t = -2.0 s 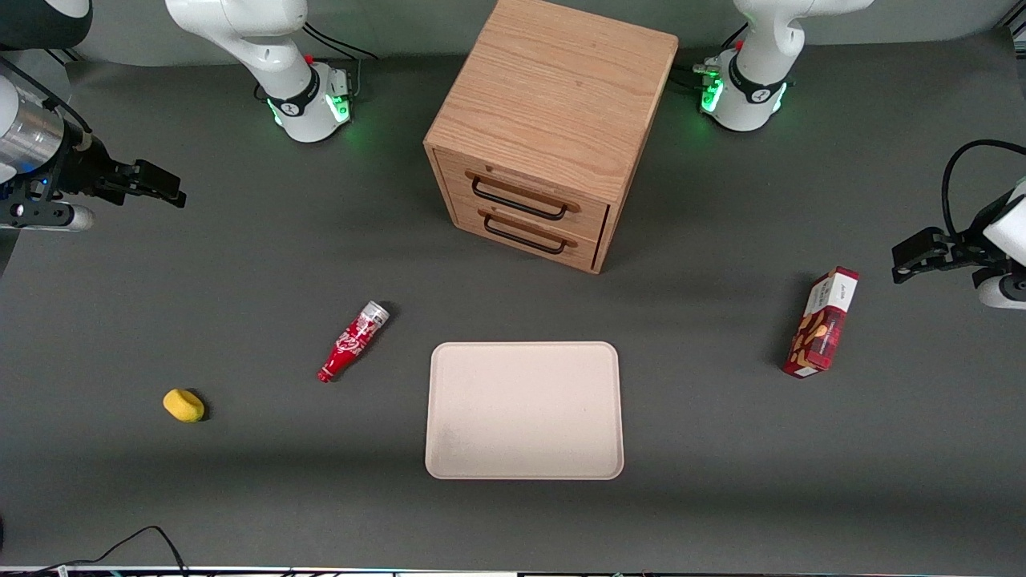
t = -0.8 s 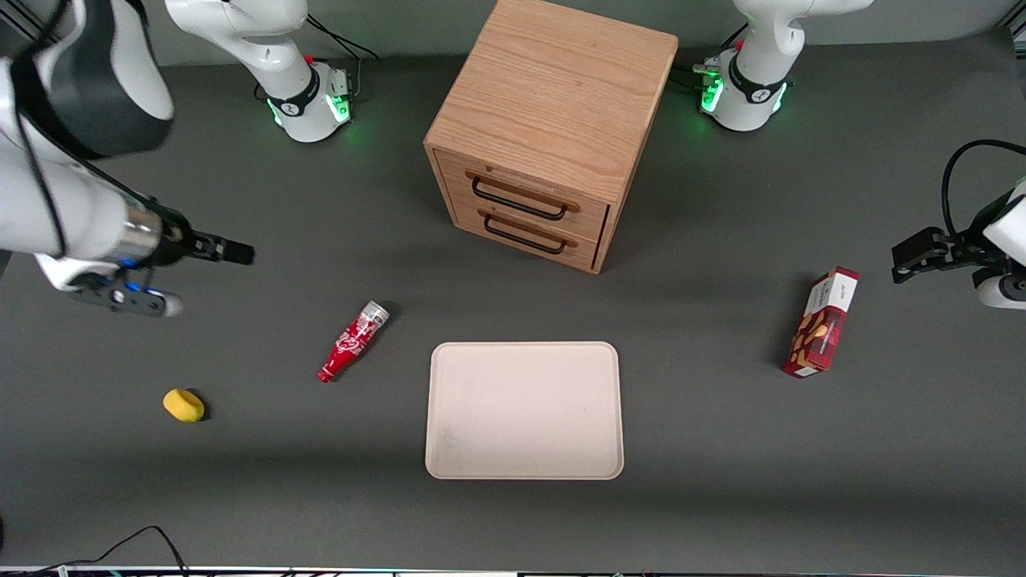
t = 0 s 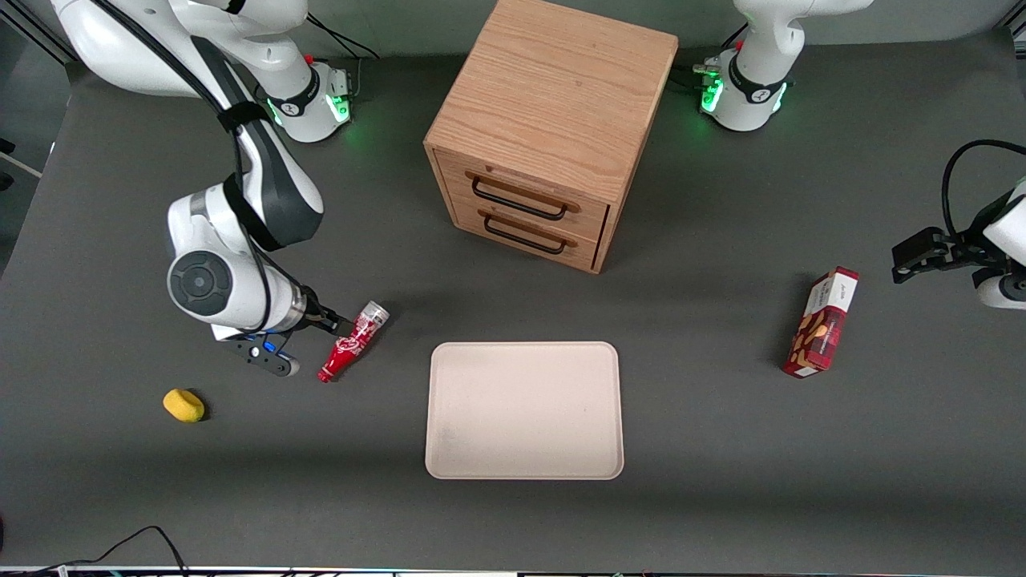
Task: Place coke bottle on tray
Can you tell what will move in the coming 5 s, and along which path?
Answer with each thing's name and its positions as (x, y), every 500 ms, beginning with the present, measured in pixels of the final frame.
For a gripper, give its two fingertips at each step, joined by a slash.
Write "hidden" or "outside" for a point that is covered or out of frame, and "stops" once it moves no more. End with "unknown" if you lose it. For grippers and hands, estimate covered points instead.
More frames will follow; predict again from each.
red coke bottle: (354, 340) (354, 340) (354, 340) (354, 340) (354, 340) (355, 341) (356, 341) (347, 339) (321, 329) (289, 314) (288, 307)
gripper: (305, 304)/(346, 325) (322, 315)/(359, 337) (337, 321)/(370, 345) (342, 325)/(374, 349) (344, 326)/(376, 349) (347, 328)/(374, 348) (351, 333)/(369, 346) (345, 333)/(363, 347) (308, 307)/(329, 324) (264, 277)/(289, 296) (270, 296)/(297, 312)

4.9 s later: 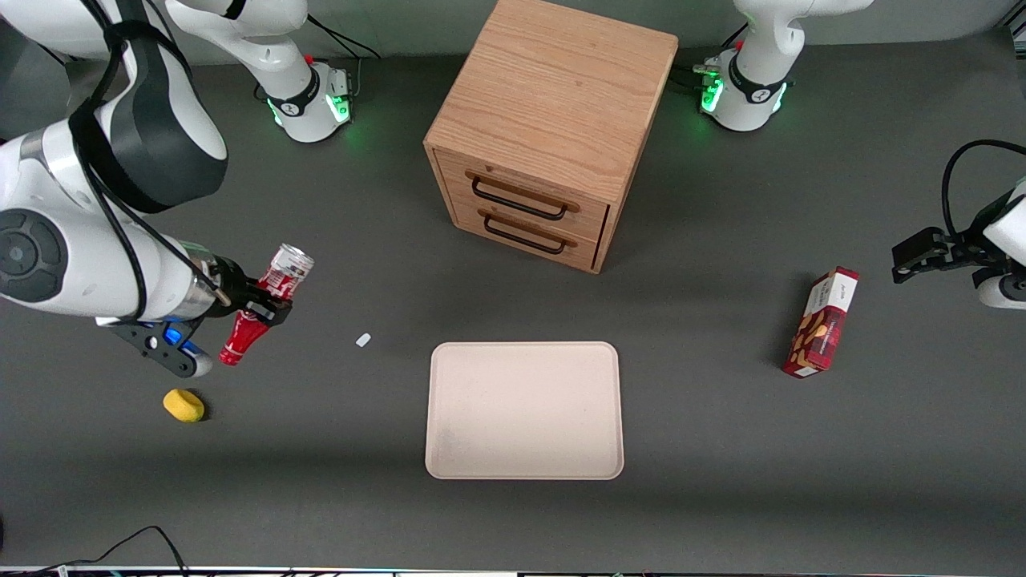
red coke bottle: (266, 303) (349, 318) (422, 358) (440, 377) (447, 396) stops
gripper: (262, 289)/(288, 306) (334, 306)/(364, 316) (411, 351)/(439, 354) (426, 368)/(452, 364) (433, 390)/(459, 386) (439, 397)/(463, 395) (441, 396)/(465, 394) (429, 397)/(472, 394) (428, 397)/(471, 394) (425, 396)/(469, 394) (398, 364)/(447, 361)

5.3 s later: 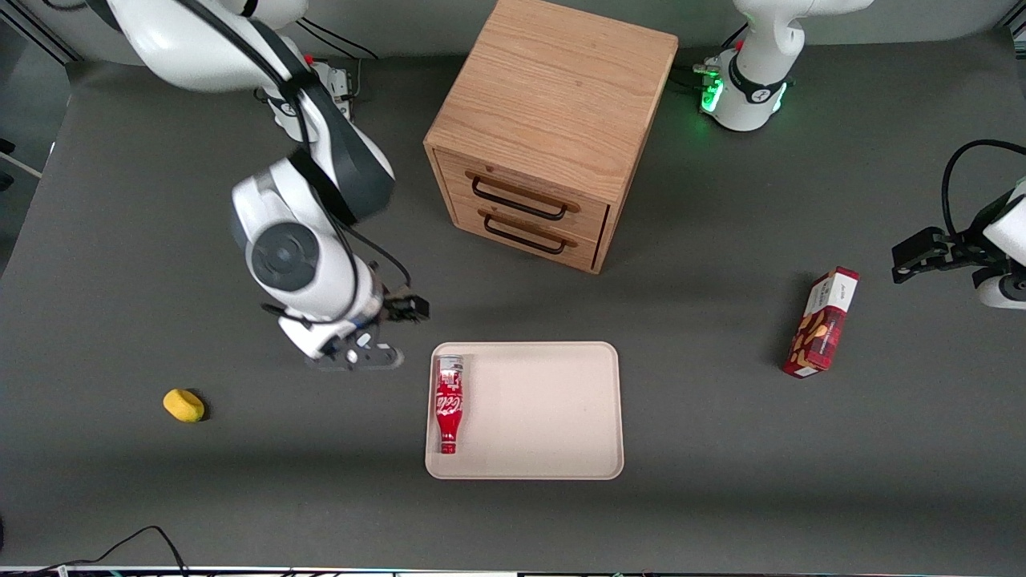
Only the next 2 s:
gripper: (367, 322)/(418, 320) (280, 237)/(337, 236) (161, 204)/(220, 198) (127, 211)/(185, 203) (136, 216)/(192, 209)

